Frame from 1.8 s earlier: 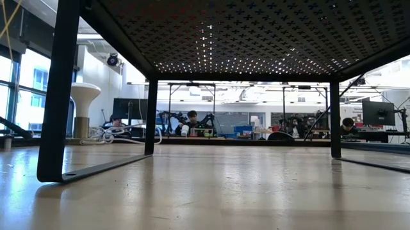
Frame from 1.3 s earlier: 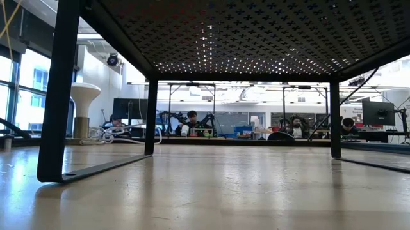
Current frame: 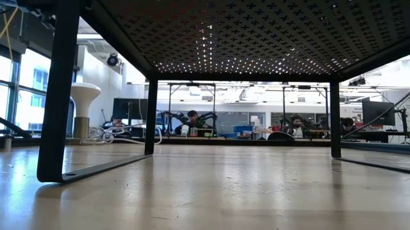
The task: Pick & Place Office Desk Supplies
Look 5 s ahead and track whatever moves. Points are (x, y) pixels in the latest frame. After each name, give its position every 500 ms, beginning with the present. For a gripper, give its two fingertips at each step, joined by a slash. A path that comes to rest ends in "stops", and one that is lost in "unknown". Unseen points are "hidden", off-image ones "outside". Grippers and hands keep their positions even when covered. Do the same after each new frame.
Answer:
left gripper: outside (78, 8)/(76, 6) (79, 10)/(76, 8) (79, 12)/(77, 10) (81, 17)/(79, 15) (83, 34)/(81, 31) (87, 45)/(86, 41) (93, 48)/(93, 44) (95, 53)/(95, 49) (95, 48)/(95, 44) (102, 50)/(101, 45)

